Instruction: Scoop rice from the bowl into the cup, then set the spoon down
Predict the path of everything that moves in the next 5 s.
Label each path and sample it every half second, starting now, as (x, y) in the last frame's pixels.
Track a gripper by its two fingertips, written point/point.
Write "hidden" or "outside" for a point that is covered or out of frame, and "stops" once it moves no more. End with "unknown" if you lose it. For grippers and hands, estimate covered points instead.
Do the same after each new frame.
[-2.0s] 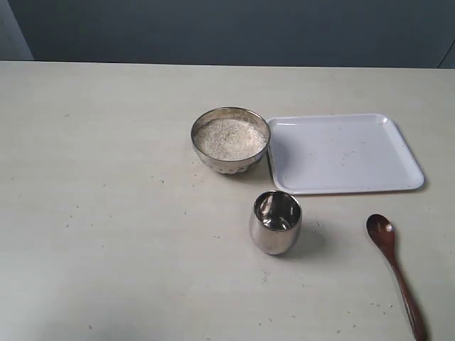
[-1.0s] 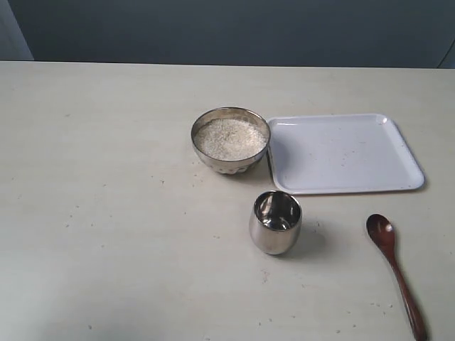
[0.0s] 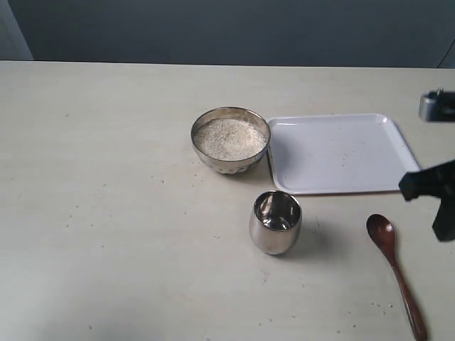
dark wooden spoon: (396, 271) (396, 271) (396, 271) (396, 271) (396, 271) (404, 244) (397, 119) (332, 65) (291, 92) (251, 118) (242, 135)
robot's right gripper: (440, 231)/(440, 231) (397, 289)/(442, 288) (396, 312)/(428, 312) (391, 319)/(428, 320) (398, 323)/(421, 324) (401, 316)/(415, 316) (431, 164)/(444, 158) (370, 99)/(375, 86) (330, 121)/(328, 109) (303, 104)/(301, 93) (299, 125)/(296, 114)

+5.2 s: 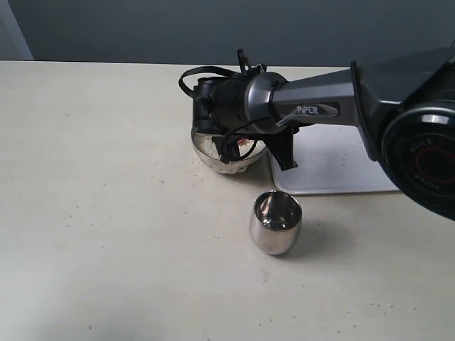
dark wooden spoon: (242, 141) (237, 144) (239, 145) (241, 145) (237, 144) (240, 140) (242, 132) (246, 128) (270, 147) (299, 180) (310, 195)
steel bowl of rice: (230, 140) (229, 142) (226, 142) (224, 143) stops
robot's right gripper: (297, 129)/(294, 118) (292, 137)/(289, 126) (279, 149)/(277, 138) (281, 156)/(281, 146) (278, 156)/(278, 146) (277, 160)/(278, 150) (278, 154)/(281, 144) (277, 154)/(282, 145) (303, 177)/(308, 167) (342, 221)/(349, 210) (365, 273)/(372, 261)

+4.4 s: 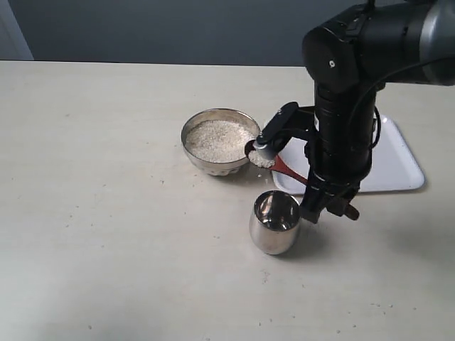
dark wooden spoon: (297, 177) (308, 192) (319, 207) (325, 216) (322, 215) (320, 215) (317, 213) (314, 212) (323, 206) (316, 210) (319, 204)
robot's right gripper: (335, 214)/(341, 204) (365, 274)/(372, 262) (371, 264)/(377, 251) (370, 248)/(374, 234) (384, 262)/(389, 247) (378, 244)/(381, 229) (379, 238)/(383, 223) (370, 232)/(373, 216) (383, 227)/(387, 212) (373, 232)/(378, 217) (381, 235)/(386, 220)

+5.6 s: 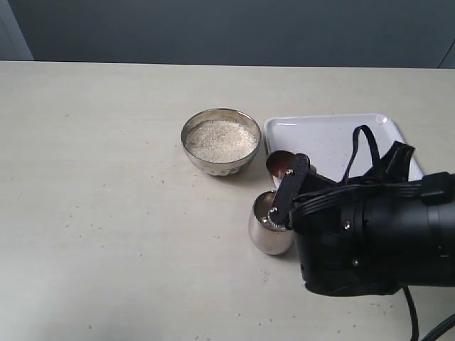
dark wooden spoon: (321, 197) (347, 174) (372, 150) (379, 136) (359, 136) (343, 137) (341, 145) stops
robot's right gripper: (376, 228)/(383, 214) (376, 209)/(386, 196) (392, 186)/(407, 180) (366, 194)/(379, 194) (348, 156)/(359, 155) (346, 175)/(357, 175) (344, 177)/(358, 177) (358, 151)/(366, 151) outside outside outside

